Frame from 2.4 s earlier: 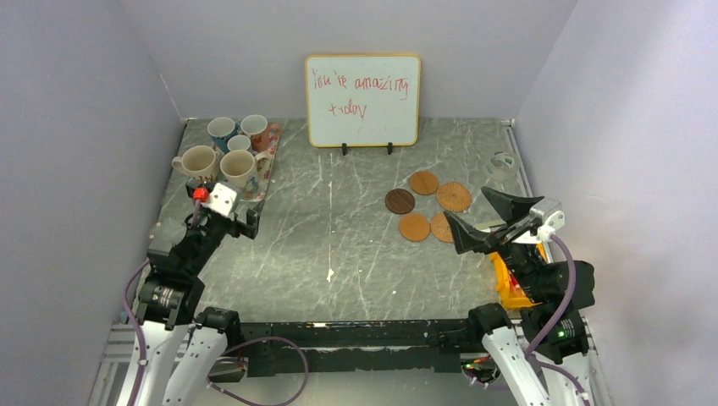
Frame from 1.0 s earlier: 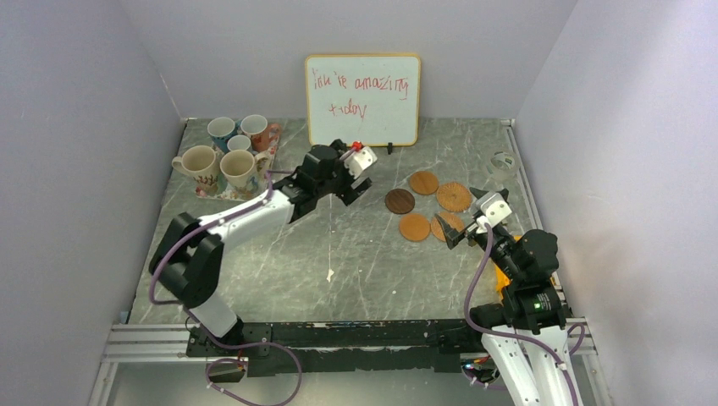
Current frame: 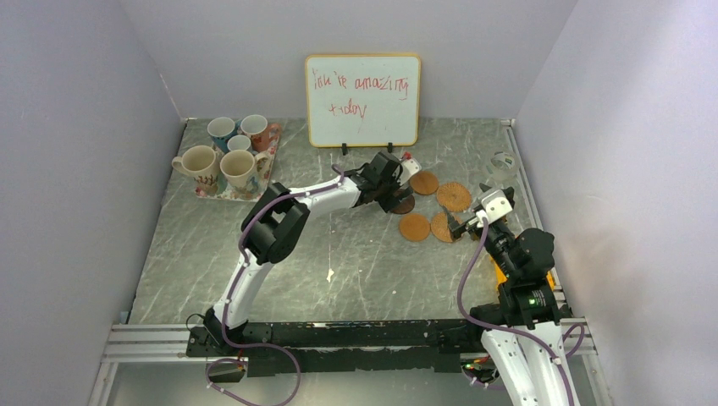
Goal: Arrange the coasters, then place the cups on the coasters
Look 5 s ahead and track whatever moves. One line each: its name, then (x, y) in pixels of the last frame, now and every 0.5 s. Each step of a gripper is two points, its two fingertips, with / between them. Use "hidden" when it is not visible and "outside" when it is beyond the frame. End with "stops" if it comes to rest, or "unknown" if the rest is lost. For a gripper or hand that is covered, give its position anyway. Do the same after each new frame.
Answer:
dark brown round coaster: (399, 201) (399, 201) (399, 201) (397, 202) (378, 207) (338, 221) (297, 234) (262, 239) (231, 242) (219, 238) (218, 238)
robot's left gripper: (377, 180)/(393, 202) (379, 176)/(396, 198) (378, 174)/(393, 197) (370, 176)/(386, 199) (347, 187)/(362, 211) (307, 203)/(324, 227) (270, 215)/(288, 237) (226, 220)/(249, 239) (189, 225)/(216, 238) (175, 217)/(204, 229) (161, 210)/(192, 222)

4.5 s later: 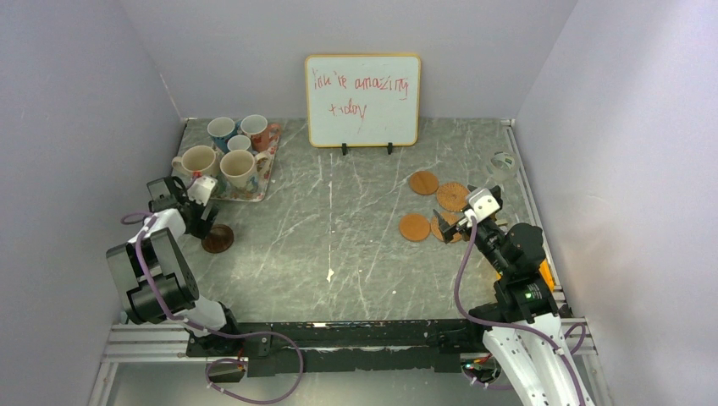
light wooden round coaster: (414, 228) (414, 228) (414, 228) (414, 228) (413, 228) (405, 228) (397, 228) (391, 229) (384, 232) (381, 233) (375, 234)
robot's left gripper: (175, 217)/(204, 229) (162, 210)/(192, 222) (165, 205)/(196, 218) (220, 191)/(246, 210) (234, 197)/(260, 217) (235, 194)/(264, 212) (234, 193)/(263, 210) (235, 194)/(264, 211) (282, 184)/(303, 209) (347, 201)/(360, 229) (359, 204)/(374, 229)
robot's right gripper: (434, 209)/(466, 186) (433, 209)/(466, 186) (432, 206)/(463, 184) (425, 172)/(455, 154) (412, 187)/(438, 167) (406, 213)/(425, 188) (399, 227)/(412, 200) (368, 231)/(384, 206) (412, 179)/(441, 165) (450, 165)/(483, 158) (451, 165)/(485, 159)

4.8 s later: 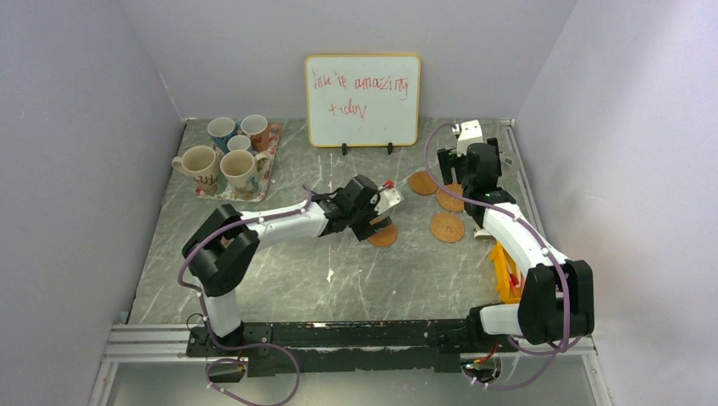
light wooden round coaster: (381, 233) (360, 236) (339, 240) (309, 241) (288, 238) (282, 235) (276, 235) (272, 237) stops
robot's left gripper: (356, 201)/(370, 228) (361, 208)/(375, 234) (333, 213)/(347, 239) (280, 216)/(297, 240) (257, 213)/(277, 235) (249, 208)/(270, 230) (244, 208)/(265, 229) (240, 211)/(261, 232) (237, 212)/(258, 233) (240, 210)/(262, 230) (246, 208)/(267, 228)
robot's right gripper: (452, 165)/(485, 159) (451, 165)/(485, 159) (448, 165)/(481, 158) (440, 167)/(473, 159) (439, 167)/(471, 159) stops

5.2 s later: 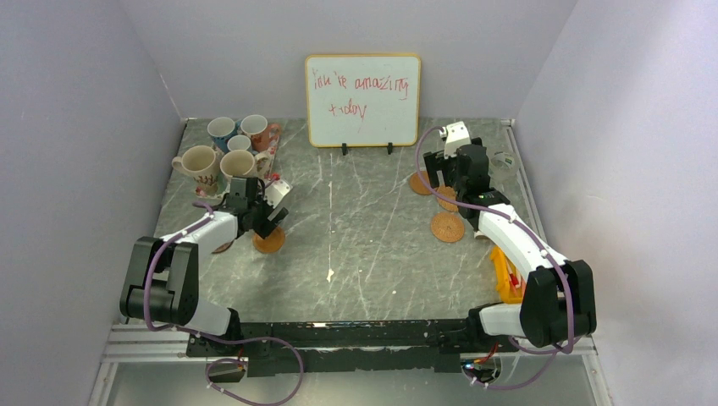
light wooden round coaster: (423, 183) (423, 183) (423, 183) (423, 183) (423, 183) (414, 182) (378, 202) (359, 232) (346, 249) (342, 253) (342, 254)
robot's left gripper: (247, 205)/(269, 225) (248, 204)/(270, 223) (242, 194)/(266, 214) (241, 206)/(267, 226) (244, 211)/(269, 230) (243, 210)/(269, 228) (243, 209)/(269, 227) (241, 208)/(268, 226) (241, 208)/(268, 226) (286, 203)/(304, 228) (319, 219)/(330, 248)
robot's right gripper: (435, 168)/(467, 158) (434, 168)/(467, 159) (430, 174)/(460, 163) (416, 170)/(443, 159) (415, 180)/(441, 168) (409, 183)/(432, 168) (377, 206)/(390, 184) (353, 235)/(359, 210) (332, 241)/(344, 214) (394, 170)/(422, 156) (408, 160)/(438, 149)

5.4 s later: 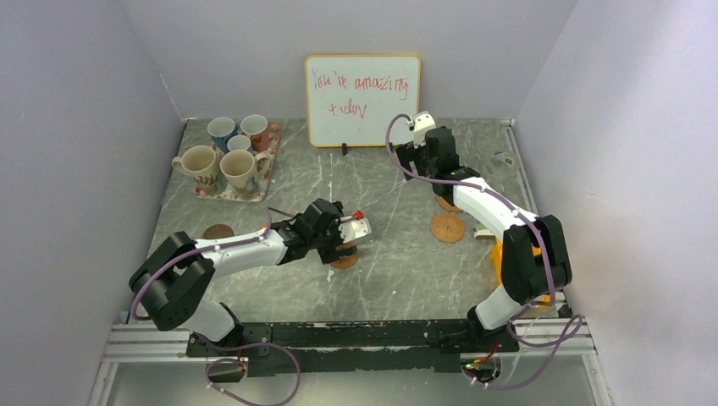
light wooden round coaster: (342, 255) (333, 248) (320, 239) (322, 239) (324, 239) stops
robot's left gripper: (331, 220)/(340, 249) (327, 210)/(338, 238) (296, 207)/(311, 232) (312, 210)/(324, 237) (324, 202)/(336, 229) (316, 204)/(328, 231) (311, 197)/(324, 222) (307, 196)/(322, 221) (305, 197)/(320, 224) (304, 207)/(317, 234) (291, 203)/(308, 230)
robot's right gripper: (407, 163)/(435, 151) (406, 164)/(434, 152) (405, 165)/(432, 153) (405, 165)/(432, 153) (405, 165)/(432, 153) (405, 165)/(432, 153) (405, 165)/(432, 153) (405, 165)/(432, 153) (405, 165)/(432, 153) (405, 165)/(432, 153) (409, 187)/(433, 171)

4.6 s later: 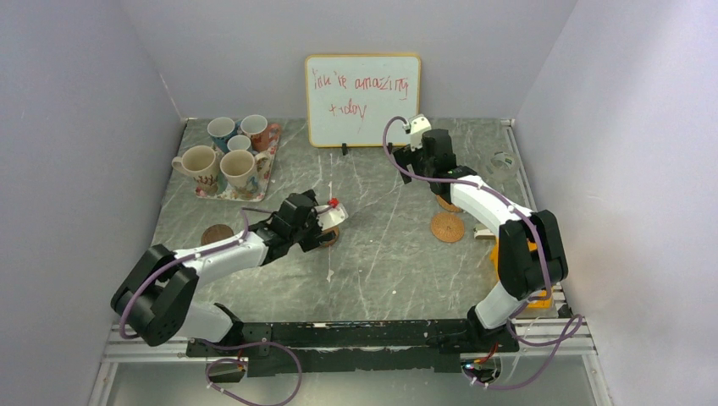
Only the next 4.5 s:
woven tan round coaster: (448, 227) (448, 227) (447, 227) (445, 228) (431, 232) (399, 243) (390, 237) (383, 233) (375, 235) (374, 234)
robot's left gripper: (302, 205)/(316, 232) (287, 208)/(304, 234) (282, 207)/(302, 232) stops
robot's right gripper: (404, 168)/(432, 155) (414, 191)/(438, 174) (437, 204)/(460, 185) (444, 221)/(466, 201) (426, 226)/(445, 204) (394, 236)/(407, 209) (381, 228)/(395, 201) (375, 226)/(389, 200) stops

